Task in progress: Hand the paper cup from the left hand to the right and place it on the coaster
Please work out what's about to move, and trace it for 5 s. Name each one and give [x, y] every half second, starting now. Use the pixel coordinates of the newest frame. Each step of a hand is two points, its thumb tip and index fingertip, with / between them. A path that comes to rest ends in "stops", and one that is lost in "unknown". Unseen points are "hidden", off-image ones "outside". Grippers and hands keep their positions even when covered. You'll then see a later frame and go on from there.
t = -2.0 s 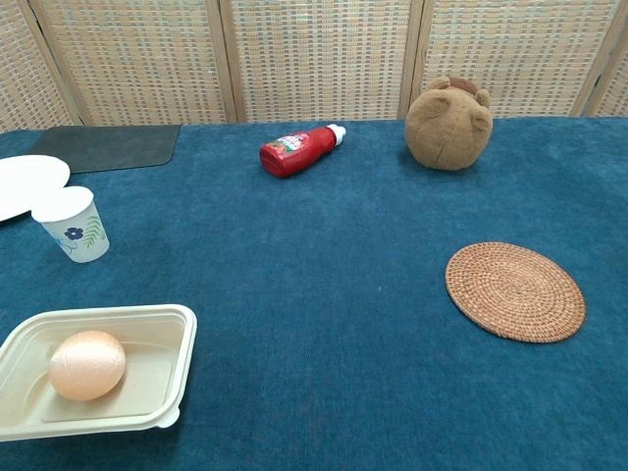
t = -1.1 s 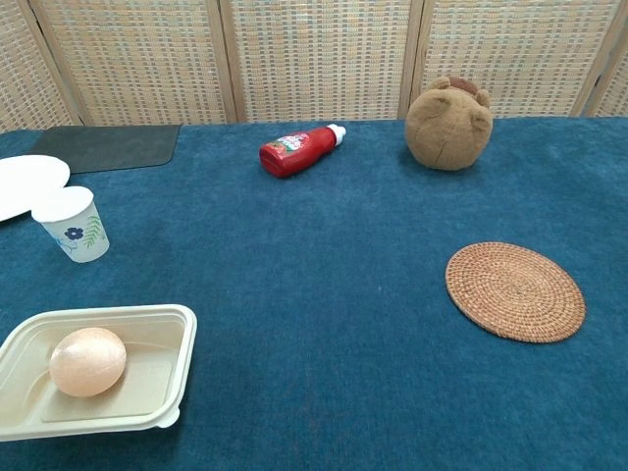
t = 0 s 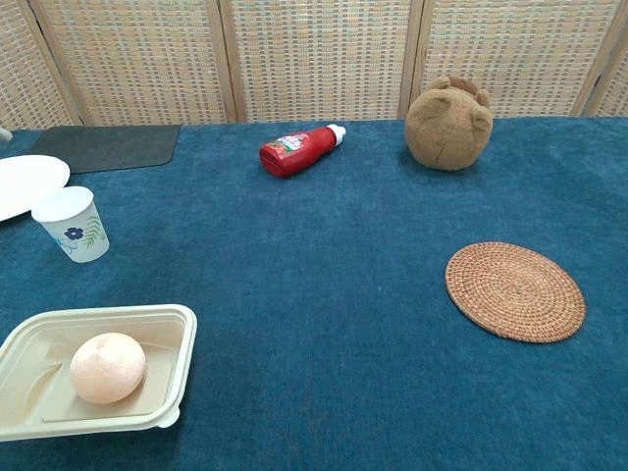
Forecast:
white floral paper cup: [73, 225] [73, 225] [73, 225] [72, 226] [104, 209] [187, 164] [304, 168] [369, 195] [384, 218] stops
round peach-colored toy onion: [108, 368] [77, 377] [87, 366] [98, 370] stops
left robot hand: [0, 211]/[10, 137] [0, 222]/[52, 147] [27, 235]/[90, 166] [52, 242]/[96, 193] [92, 217]/[120, 177] [176, 172]/[205, 129] [293, 176]/[320, 135] [352, 205]/[387, 161] [350, 240]/[406, 174] [296, 208]/[349, 132] [91, 170]/[134, 58]

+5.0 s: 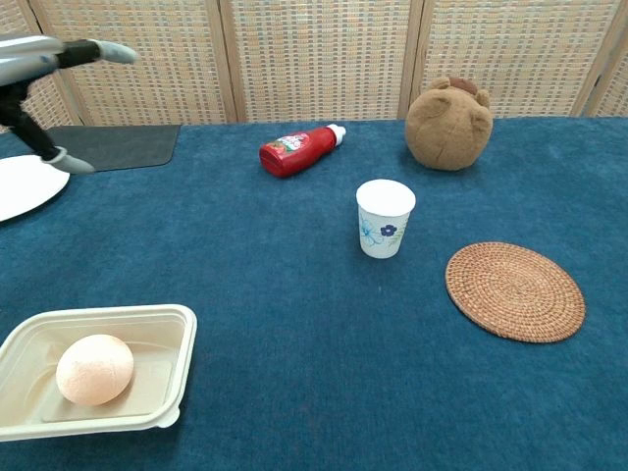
white floral paper cup: [384, 218] [384, 218] [384, 218] [384, 218] [384, 218] [384, 218] [386, 220] [399, 206] [520, 206] [526, 233] [525, 247]
right robot hand: outside outside outside [443, 196]/[389, 99] [409, 231]/[364, 162] [406, 230]/[366, 171] [400, 237]/[373, 187] [414, 224]/[386, 172] [536, 229]/[504, 172] [543, 256]/[511, 198] [547, 274]/[510, 210]

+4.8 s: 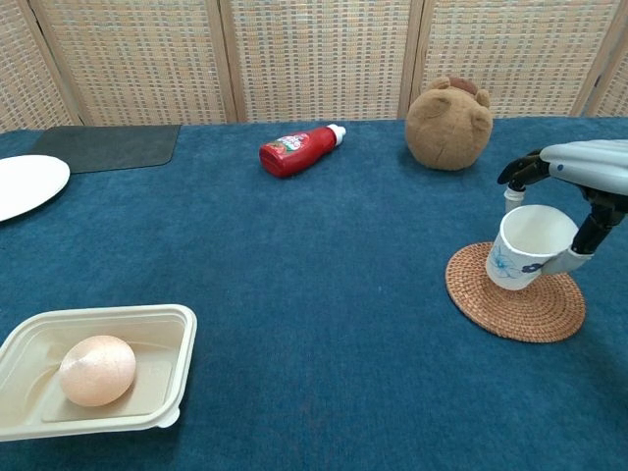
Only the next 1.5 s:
right robot hand: [545, 270]/[512, 211] [552, 280]/[506, 210] [591, 275]/[538, 184] outside

